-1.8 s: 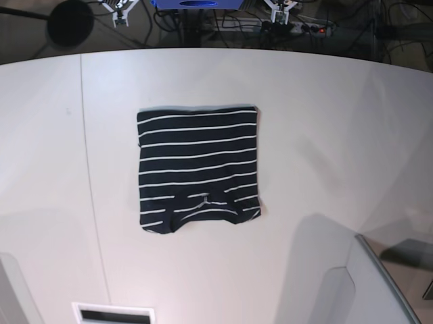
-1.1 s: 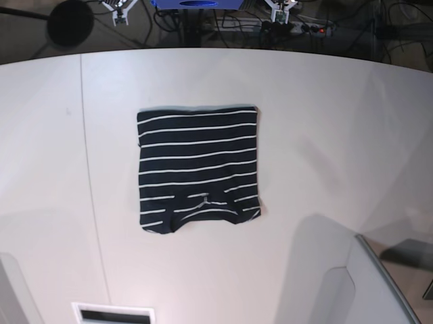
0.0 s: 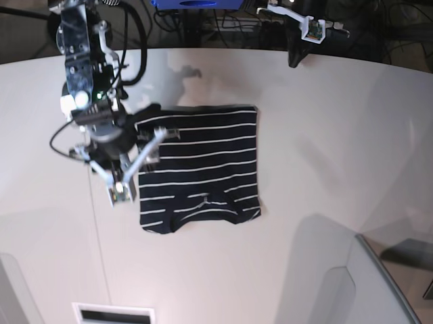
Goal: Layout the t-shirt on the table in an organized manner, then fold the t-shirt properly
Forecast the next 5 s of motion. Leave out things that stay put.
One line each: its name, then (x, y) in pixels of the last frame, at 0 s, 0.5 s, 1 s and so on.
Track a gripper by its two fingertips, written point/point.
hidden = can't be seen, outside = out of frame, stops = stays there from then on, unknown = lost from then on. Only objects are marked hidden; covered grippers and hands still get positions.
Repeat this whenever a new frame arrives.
navy striped t-shirt: (198, 166) (198, 166) (198, 166) (198, 166) (180, 201) (180, 243) (180, 284) (178, 290) (173, 264) (168, 218) (168, 216)
robot's left gripper: (293, 63)/(292, 63) (294, 49)/(294, 48) (294, 51)/(293, 51) (294, 59)/(294, 59) (300, 62)/(300, 62) (313, 64)/(312, 64) (311, 68)/(311, 68) (313, 69)/(312, 69) (311, 66)/(311, 66) (310, 71)/(310, 71) (311, 66)/(310, 66)
robot's right gripper: (155, 170)/(133, 173) (191, 200)/(153, 206) (183, 202)/(159, 207) (177, 202)/(176, 202) (152, 247)/(150, 248) (148, 292)/(146, 292) outside (156, 306)/(154, 307) (122, 288)/(120, 289) (122, 130)/(107, 132) (164, 174)/(120, 195)

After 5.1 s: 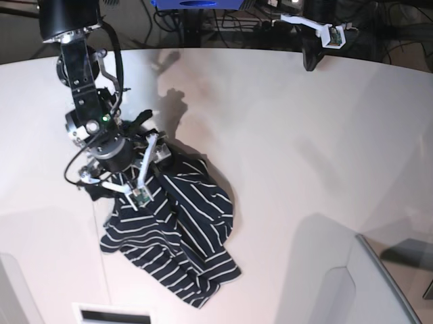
navy striped t-shirt: (168, 216) (168, 216) (169, 227) (154, 275) (145, 283) (135, 243) (127, 225) stops
robot's left gripper: (310, 66)/(310, 66) (309, 59)/(309, 59) (311, 58)/(310, 58) (310, 67)/(310, 67) (310, 66)/(310, 66) (310, 70)/(310, 70) (309, 66)/(309, 66) (309, 60)/(309, 60) (309, 70)/(309, 70) (302, 94)/(302, 94) (304, 93)/(303, 93)
robot's right gripper: (167, 175)/(131, 196) (161, 188)/(136, 203) (153, 206)/(152, 207) outside outside (119, 298)/(115, 300) (91, 260)/(41, 263) (143, 197)/(105, 209) (114, 207)/(110, 210) (157, 212)/(134, 241) (153, 209)/(135, 240)

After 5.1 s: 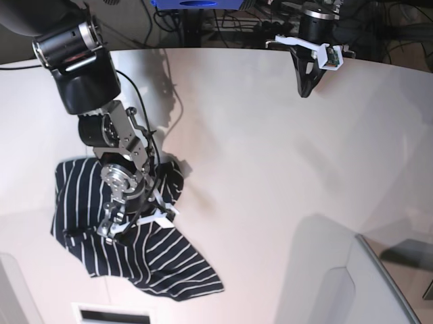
navy striped t-shirt: (125, 225) (125, 225) (127, 231) (126, 229) (124, 229) (124, 229) (123, 231) (117, 226) (105, 208) (104, 204) (103, 202)
robot's left gripper: (303, 93)/(303, 93) (302, 85)/(302, 85) (302, 80)/(302, 80) (296, 76)/(295, 76) (297, 78)/(297, 78) (305, 78)/(305, 78) (305, 77)/(305, 77) (307, 79)/(307, 79) (303, 100)/(303, 100) (239, 219)/(235, 218) (217, 236)/(217, 236)
robot's right gripper: (150, 211)/(133, 241) (138, 233)/(135, 237) (92, 308)/(92, 308) (55, 321)/outside (162, 198)/(128, 218) (183, 192)/(152, 194) (168, 198)/(163, 199) (75, 230)/(73, 230) (24, 141)/(23, 141) (27, 126)/(25, 126) (27, 126)/(26, 125)

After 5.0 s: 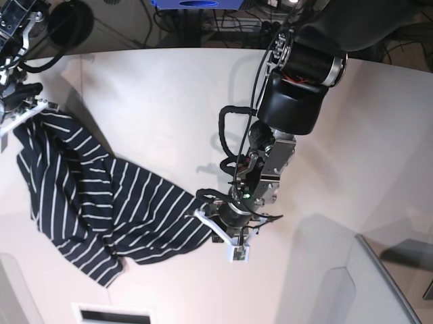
navy striped t-shirt: (103, 202) (102, 200) (103, 200) (102, 199) (101, 197) (101, 196) (101, 197) (101, 196) (102, 194) (105, 193) (118, 192)
robot's left gripper: (217, 236)/(217, 236) (219, 220)/(218, 220) (234, 200)/(234, 199) (205, 230)/(204, 230) (216, 220)/(216, 220) (217, 211)/(217, 211) (219, 206)/(219, 206) (257, 182)/(257, 182) (189, 200)/(189, 200) (209, 201)/(208, 201) (251, 200)/(251, 200)
robot's right gripper: (27, 126)/(26, 125) (29, 118)/(27, 118) (28, 122)/(26, 122) (29, 113)/(27, 113) (31, 113)/(29, 112) (53, 114)/(51, 114) (21, 124)/(6, 117) (6, 136)/outside (2, 137)/outside (4, 132)/outside (7, 133)/outside

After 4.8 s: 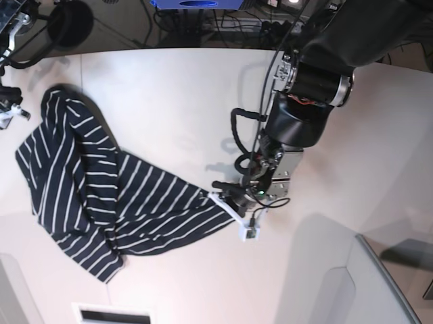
navy striped t-shirt: (108, 193) (135, 189) (162, 186) (181, 184) (187, 184) (192, 183) (197, 183) (200, 182) (199, 180) stops
robot's left gripper: (230, 201)/(230, 201) (238, 247)/(238, 247) (238, 201)/(238, 201) (284, 167)/(284, 167) (285, 152)/(285, 152) (312, 142)/(311, 142) (319, 141)/(319, 141) (321, 140)/(321, 140) (323, 140)/(323, 140) (323, 140)/(323, 140) (325, 137)/(325, 137)
robot's right gripper: (5, 132)/outside (17, 137)/outside (29, 146)/(9, 143) (157, 121)/(138, 136) (168, 162)/(149, 174) (151, 168)/(136, 176) (111, 211)/(110, 211) (65, 219)/(43, 218) (150, 173)/(124, 186) (203, 162)/(178, 177) (143, 148)/(121, 160)

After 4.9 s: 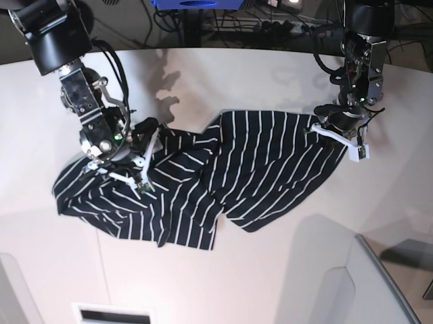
navy striped t-shirt: (198, 178) (200, 176) (201, 174) (200, 170) (198, 166) (198, 163) (196, 160) (192, 152) (187, 142) stops
robot's left gripper: (325, 136)/(325, 136) (327, 136)/(327, 136) (331, 134)/(331, 134) (348, 129)/(348, 129) (350, 128)/(350, 128) (352, 127)/(351, 127) (352, 126)/(352, 126) (342, 124)/(341, 124) (361, 120)/(361, 120) (402, 79)/(394, 84) (390, 86)/(384, 92)
robot's right gripper: (153, 154)/(130, 165) (106, 156)/(82, 162) (133, 153)/(108, 160) (109, 159)/(90, 165) (36, 186)/(16, 185) (68, 190)/(45, 190) (65, 165)/(46, 166) (78, 126)/(56, 126) (117, 150)/(93, 156) (112, 159)/(88, 165) (114, 145)/(90, 151)

